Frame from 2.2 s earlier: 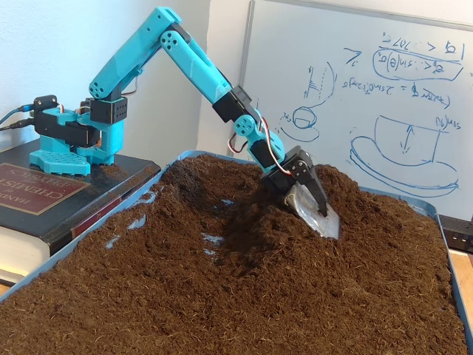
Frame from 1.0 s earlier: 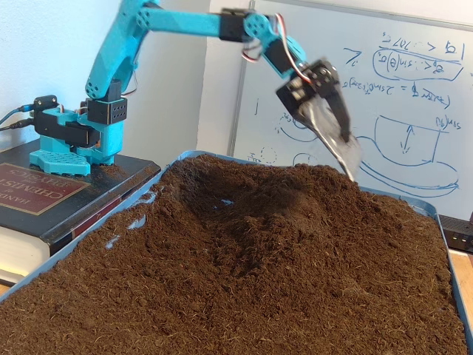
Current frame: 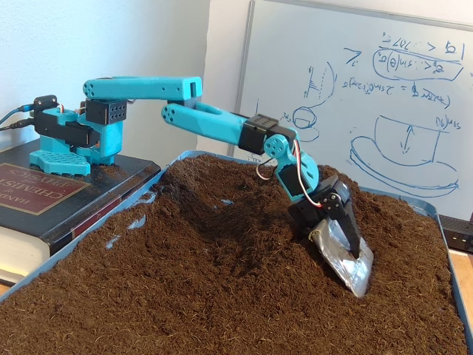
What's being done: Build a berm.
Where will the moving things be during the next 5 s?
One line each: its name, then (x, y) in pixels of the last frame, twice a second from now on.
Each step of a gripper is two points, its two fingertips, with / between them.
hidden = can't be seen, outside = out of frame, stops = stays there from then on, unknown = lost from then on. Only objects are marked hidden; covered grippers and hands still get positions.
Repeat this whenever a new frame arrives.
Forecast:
silver scoop: (343, 255) (327, 245) (307, 233) (300, 212) (324, 180) (353, 181) (359, 209) (355, 210) (335, 209) (311, 205) (299, 197)
black robot gripper: (356, 258)/(348, 260) (338, 249)/(331, 249) (317, 238)/(310, 238) (311, 217)/(303, 218) (335, 183)/(329, 185) (365, 182)/(358, 186) (368, 207)/(362, 213) (365, 209)/(358, 214) (344, 209)/(337, 212) (321, 208)/(314, 210) (310, 203)/(303, 204)

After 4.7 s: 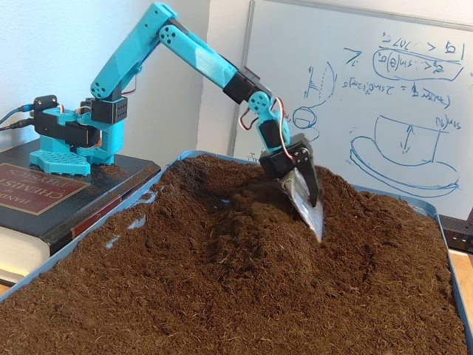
silver scoop: (303, 203) (297, 194) (321, 197) (345, 201) (340, 200) (322, 196) (310, 192) (331, 180) (351, 201) (351, 243) (335, 239)
black robot gripper: (313, 206)/(306, 208) (308, 200)/(301, 201) (332, 200)/(325, 203) (355, 200)/(349, 204) (350, 201)/(343, 204) (332, 200)/(325, 201) (320, 198)/(313, 198) (342, 184)/(334, 185) (363, 202)/(355, 204) (362, 245)/(354, 248) (345, 243)/(337, 245)

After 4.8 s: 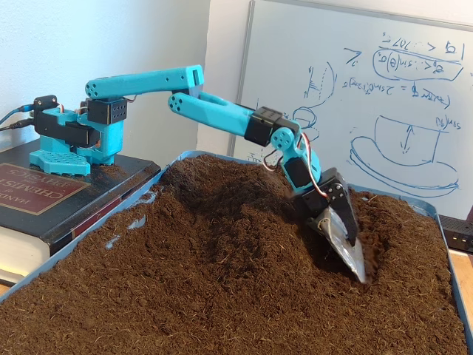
silver scoop: (342, 243) (325, 235) (307, 227) (314, 230) (358, 250) (349, 269) (336, 279) (330, 284) (323, 289) (313, 286) (300, 277)
black robot gripper: (353, 246)/(344, 248) (335, 239)/(326, 240) (317, 232)/(309, 232) (326, 234)/(317, 234) (375, 250)/(366, 253) (365, 272)/(357, 274) (351, 284)/(344, 285) (344, 288)/(337, 289) (337, 293)/(330, 293) (326, 290)/(318, 290) (311, 283)/(304, 282)

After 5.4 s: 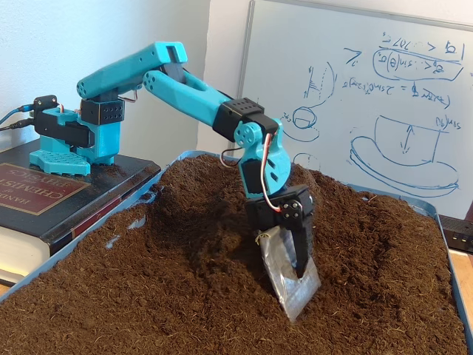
silver scoop: (289, 271) (278, 263) (273, 238) (323, 196) (330, 237) (331, 253) (316, 244) (299, 230) (304, 207) (322, 190) (335, 214)
black robot gripper: (300, 277)/(293, 276) (288, 271)/(281, 268) (284, 245)/(276, 244) (336, 200)/(328, 202) (342, 240)/(335, 241) (342, 256)/(334, 257) (325, 247)/(318, 247) (307, 235)/(301, 235) (313, 212)/(306, 211) (332, 194)/(325, 195) (345, 215)/(338, 217)

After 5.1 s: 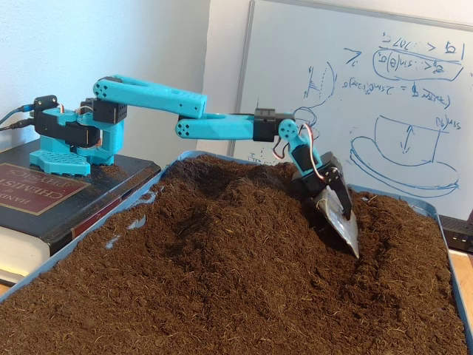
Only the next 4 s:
silver scoop: (338, 218) (327, 216) (316, 212) (301, 202) (262, 171) (217, 135) (181, 113) (182, 149) (182, 184)
black robot gripper: (348, 220)/(341, 222) (337, 218)/(330, 219) (326, 214)/(319, 216) (312, 206)/(304, 206) (271, 178)/(264, 177) (224, 144)/(217, 142) (187, 124)/(180, 122) (189, 159)/(180, 157) (191, 193)/(181, 192)

